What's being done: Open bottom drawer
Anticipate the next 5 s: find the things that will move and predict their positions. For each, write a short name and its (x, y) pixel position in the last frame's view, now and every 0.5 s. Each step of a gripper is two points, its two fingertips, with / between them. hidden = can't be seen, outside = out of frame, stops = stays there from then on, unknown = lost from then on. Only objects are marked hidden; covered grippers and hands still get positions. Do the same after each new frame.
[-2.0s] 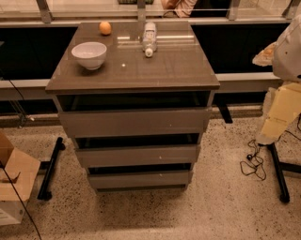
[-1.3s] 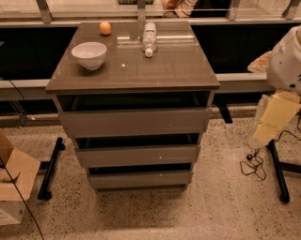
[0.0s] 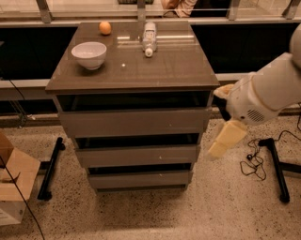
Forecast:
white gripper with yellow fingers: (209, 157)/(214, 92) (186, 163)/(197, 105) (181, 170)/(192, 119) (180, 180)/(189, 135) (176, 184)/(185, 141) (171, 190)/(182, 152) (168, 199)/(181, 163) (165, 201)/(180, 166) (162, 201)/(178, 168) (160, 200)/(177, 169) (157, 197)/(177, 168)

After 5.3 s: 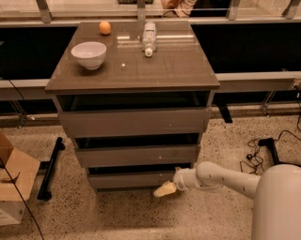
white gripper with yellow fingers: (156, 195)/(176, 168) (156, 191)/(176, 168) (154, 187)/(173, 167) (153, 184)/(171, 165) (157, 179)/(172, 165) (162, 175)/(173, 165) (161, 176)/(173, 168) (156, 188)/(168, 173) (153, 193)/(167, 174) (152, 191)/(167, 174) (152, 189)/(167, 173)

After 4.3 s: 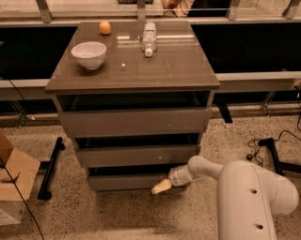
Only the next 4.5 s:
grey drawer: (140, 179) (140, 179) (140, 179) (140, 182) (140, 188) (140, 188) (140, 188) (140, 190) (140, 195) (141, 198)
white gripper with yellow fingers: (152, 192)/(167, 174) (152, 190)/(167, 173) (153, 188)/(168, 173) (156, 189)/(169, 176) (163, 199)/(172, 185) (162, 199)/(170, 186) (160, 202)/(170, 187) (158, 208)/(170, 190) (158, 215)/(172, 195) (159, 219)/(173, 198)

